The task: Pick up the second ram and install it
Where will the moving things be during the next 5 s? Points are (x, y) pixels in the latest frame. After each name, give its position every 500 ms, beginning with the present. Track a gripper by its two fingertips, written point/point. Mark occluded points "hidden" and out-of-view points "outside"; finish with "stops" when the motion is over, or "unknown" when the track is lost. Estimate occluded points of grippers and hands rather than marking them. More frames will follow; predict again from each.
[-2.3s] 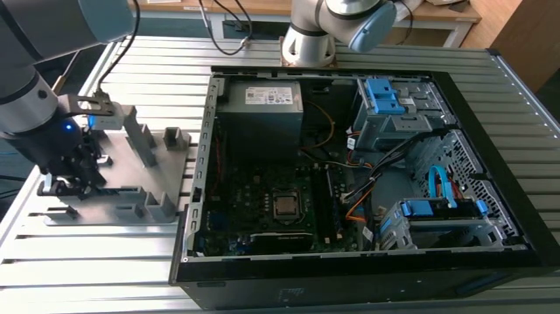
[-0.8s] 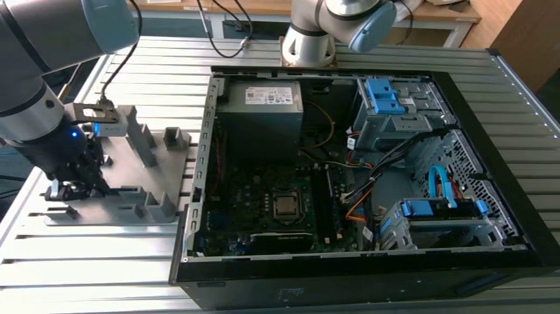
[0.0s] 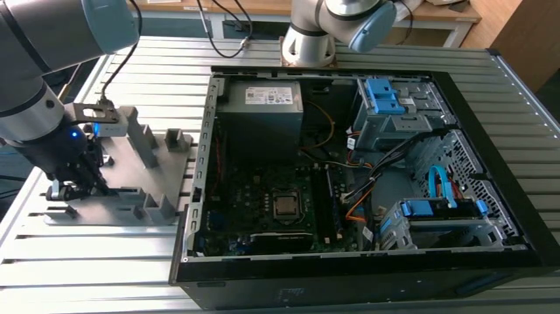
RAM stick: (99, 194) (99, 193) (99, 193) (99, 193) (99, 193) (96, 190) (95, 188) (93, 186) (92, 185) (90, 183) (88, 181)
gripper: (101, 192)/(100, 194) (101, 192)/(100, 194) (101, 192)/(100, 194) (101, 192)/(100, 194) (100, 191)/(100, 193) (98, 189)/(97, 190) (97, 187)/(96, 189) (95, 185)/(94, 187) (94, 183)/(93, 185) (92, 181)/(91, 183) (90, 179)/(89, 181)

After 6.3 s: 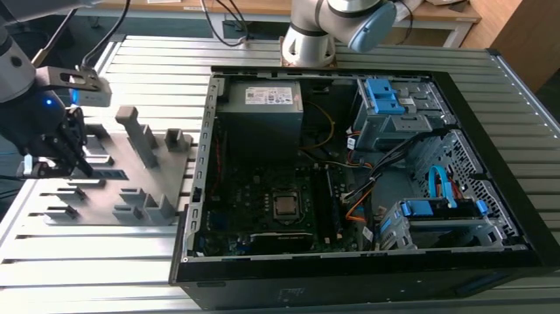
RAM stick: (83, 174) (81, 172) (79, 170) (78, 168) (77, 166) (75, 164) (73, 161) (71, 159) (70, 157) (68, 155) (66, 152)
gripper: (85, 174)/(84, 176) (83, 171)/(82, 173) (81, 169)/(80, 171) (80, 167)/(79, 169) (78, 165)/(77, 167) (76, 162)/(75, 164) (74, 160)/(73, 162) (72, 158)/(71, 160) (70, 156)/(69, 158) (68, 154)/(67, 156) (66, 152)/(65, 154)

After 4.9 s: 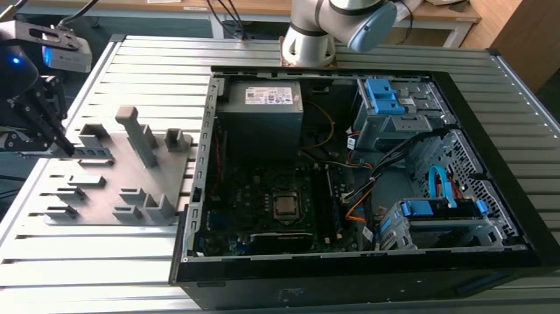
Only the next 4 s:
RAM stick: (66, 153) (64, 150) (61, 147) (58, 144) (55, 141) (52, 138) (49, 134) (46, 131) (44, 128)
gripper: (67, 152)/(66, 154) (65, 150)/(63, 152) (62, 147)/(61, 149) (59, 143)/(58, 145) (56, 140)/(55, 142) (54, 137)/(52, 139) (51, 134)/(50, 136) (48, 130)/(47, 133) (45, 127)/(44, 129)

